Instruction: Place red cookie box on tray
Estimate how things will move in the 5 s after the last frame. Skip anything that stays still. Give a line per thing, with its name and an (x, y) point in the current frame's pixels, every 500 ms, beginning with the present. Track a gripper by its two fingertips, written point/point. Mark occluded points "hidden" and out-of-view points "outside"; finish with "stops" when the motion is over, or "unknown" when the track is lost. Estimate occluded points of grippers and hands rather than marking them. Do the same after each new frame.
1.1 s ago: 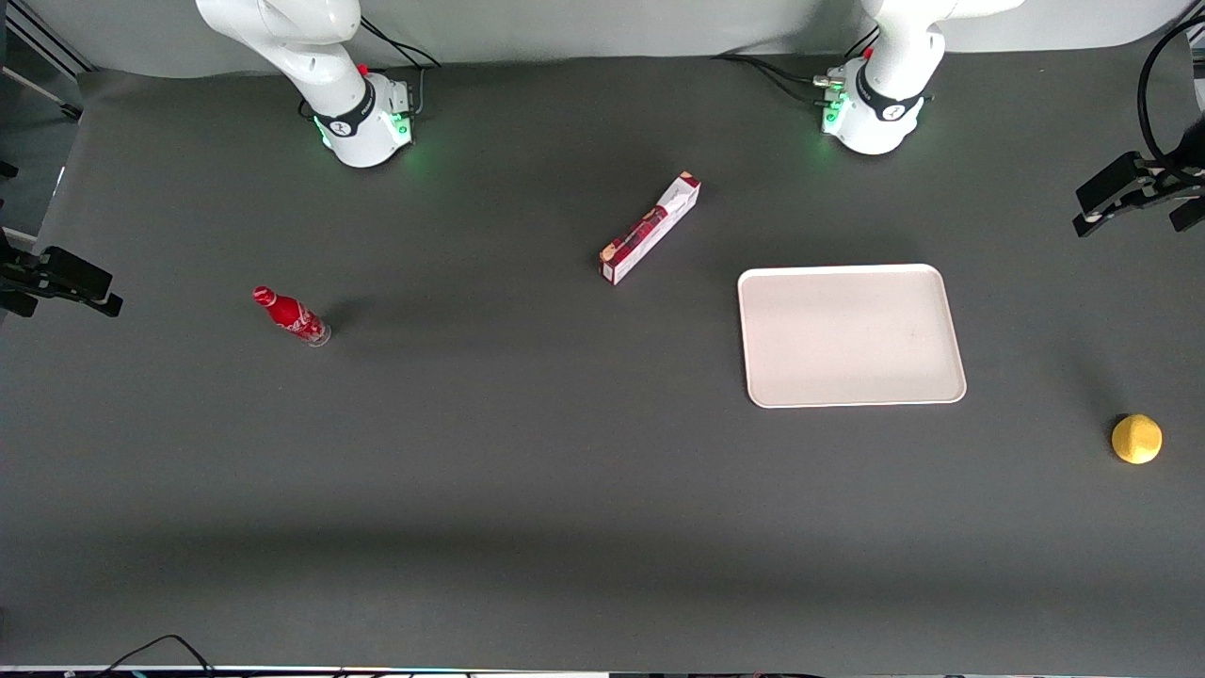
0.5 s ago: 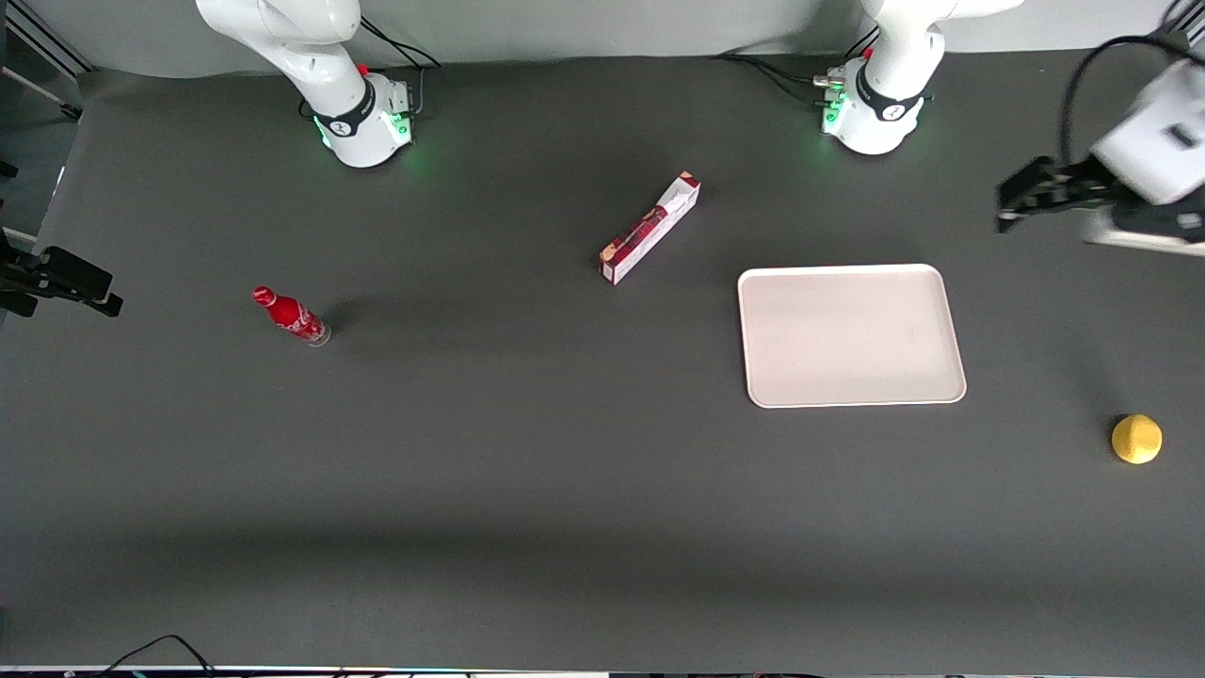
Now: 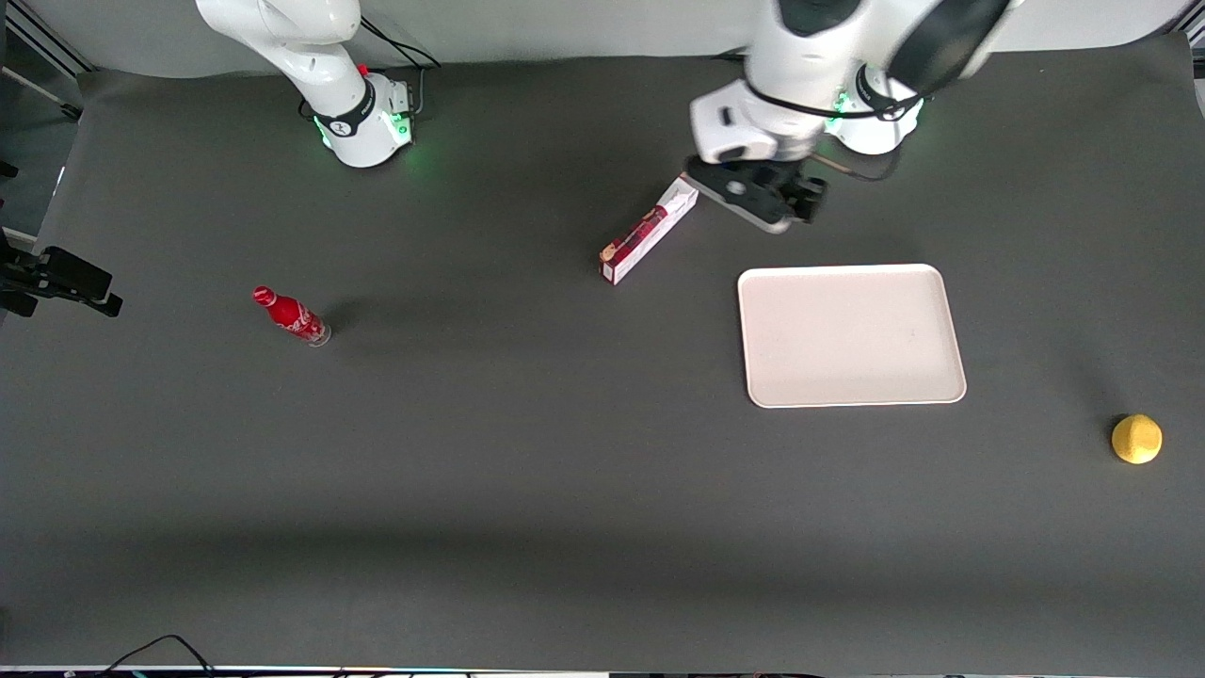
red cookie box: (650, 228) (650, 228) (650, 228) (650, 228) (650, 228) (650, 228) (650, 228) (650, 228) (651, 229) (662, 248) (679, 277)
gripper: (726, 189)/(782, 221) (657, 190)/(701, 223) (637, 203)/(677, 235) (634, 205)/(672, 234) (632, 206)/(669, 234) (636, 211)/(673, 238) (634, 217)/(671, 244) (640, 224)/(661, 237) (648, 230)/(651, 232) (647, 249)/(649, 250) (676, 273)/(680, 273)

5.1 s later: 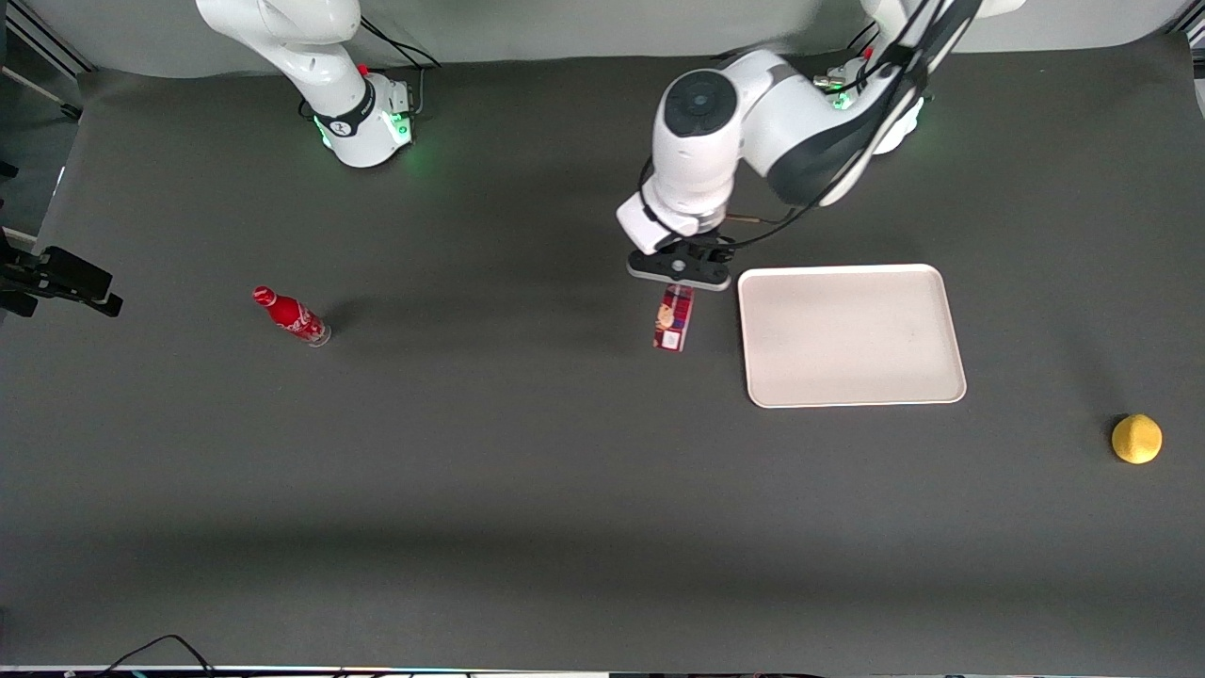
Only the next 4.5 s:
red cookie box: (682, 281) (860, 296) (1000, 306) (1012, 303) (977, 303) (957, 316) (945, 326) stops
gripper: (682, 271)/(686, 272) (833, 296)/(837, 297) (1013, 304)/(1017, 304) (1008, 308)/(1012, 308) (971, 303)/(974, 303) (954, 316)/(957, 316) (941, 329)/(944, 329) (936, 329)/(940, 329) (925, 333)/(966, 332) (965, 333)/(1022, 331)

